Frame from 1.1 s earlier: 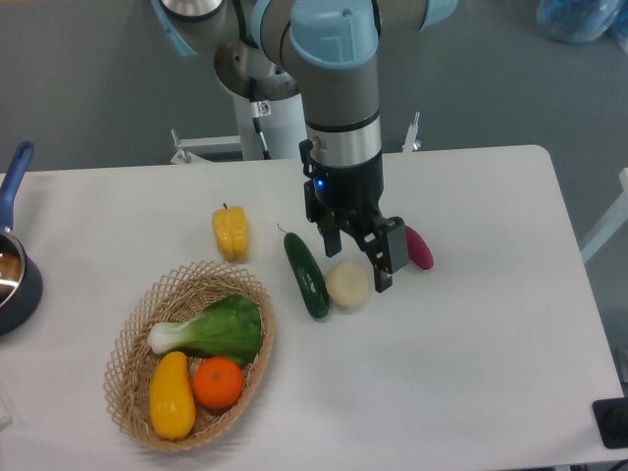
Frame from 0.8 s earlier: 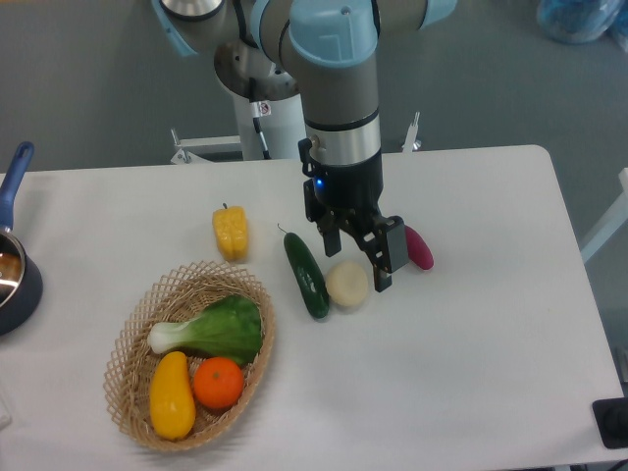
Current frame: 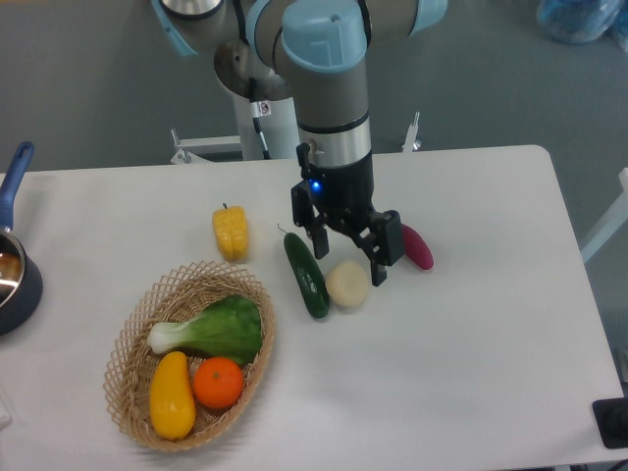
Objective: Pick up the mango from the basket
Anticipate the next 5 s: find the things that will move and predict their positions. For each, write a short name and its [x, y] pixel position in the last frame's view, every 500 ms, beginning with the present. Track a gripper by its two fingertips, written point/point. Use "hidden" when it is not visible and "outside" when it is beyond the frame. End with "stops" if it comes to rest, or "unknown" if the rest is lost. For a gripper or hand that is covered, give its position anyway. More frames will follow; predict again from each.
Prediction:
yellow mango: [172, 396] [172, 396] [172, 396] [172, 396] [172, 396] [172, 396] [172, 396] [176, 394] [172, 392] [224, 392] [294, 392]
gripper: [388, 275]/[335, 253] [357, 297]/[293, 291] [304, 353]/[239, 355] [230, 383]/[169, 380] [210, 398]/[153, 391] [212, 411]/[156, 403] [213, 413]/[158, 404] [204, 414]/[177, 410] [196, 413]/[177, 409] [245, 400]/[223, 396] [335, 403]/[311, 398]

